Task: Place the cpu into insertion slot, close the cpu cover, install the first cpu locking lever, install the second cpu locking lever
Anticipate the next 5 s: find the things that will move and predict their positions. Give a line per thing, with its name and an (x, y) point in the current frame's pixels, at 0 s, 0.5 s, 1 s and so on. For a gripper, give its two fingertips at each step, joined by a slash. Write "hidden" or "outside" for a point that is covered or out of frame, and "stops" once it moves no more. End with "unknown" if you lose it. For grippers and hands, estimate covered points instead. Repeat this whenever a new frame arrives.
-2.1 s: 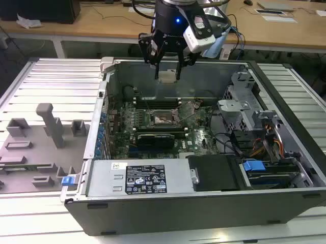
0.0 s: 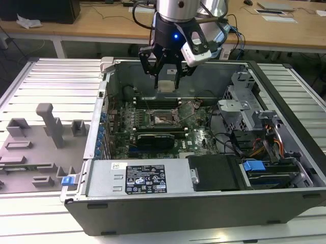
square silver CPU: (166, 86) (166, 90) (165, 93) (165, 95) (166, 96) (166, 96) (166, 97) stops
gripper: (174, 89)/(157, 88) (174, 92)/(157, 92) (173, 95)/(157, 95) (174, 96)/(157, 95) (174, 98)/(158, 95) (175, 99)/(159, 95) (175, 100)/(160, 95) (175, 101)/(161, 95) (175, 102)/(162, 95) stops

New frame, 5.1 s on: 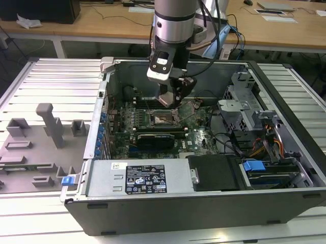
square silver CPU: (167, 99) (167, 100) (167, 101) (167, 102) (167, 103) (168, 104) (168, 106) (168, 109) (167, 110) stops
gripper: (175, 105)/(165, 96) (175, 106)/(166, 96) (175, 107)/(167, 96) (174, 107)/(168, 97) (174, 109)/(169, 98) (173, 112)/(170, 101) (172, 115)/(170, 104) (171, 117)/(170, 106) (170, 118)/(169, 107) (169, 118)/(168, 107) (168, 119)/(167, 108)

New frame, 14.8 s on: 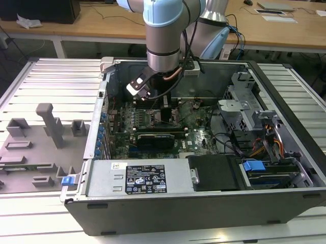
gripper: (165, 123)/(164, 111) (165, 123)/(164, 111) (164, 122)/(163, 110) (162, 122)/(161, 110) (161, 122)/(159, 110) (157, 122)/(155, 110) stops

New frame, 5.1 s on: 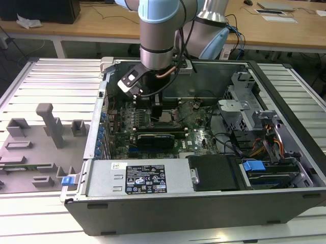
gripper: (156, 121)/(155, 109) (158, 121)/(156, 109) (153, 121)/(151, 109) (151, 120)/(150, 108) (152, 119)/(151, 107) (152, 117)/(151, 105) (157, 117)/(156, 105) (162, 117)/(160, 105) (162, 117)/(160, 105) (162, 115)/(161, 108) (161, 112)/(161, 111)

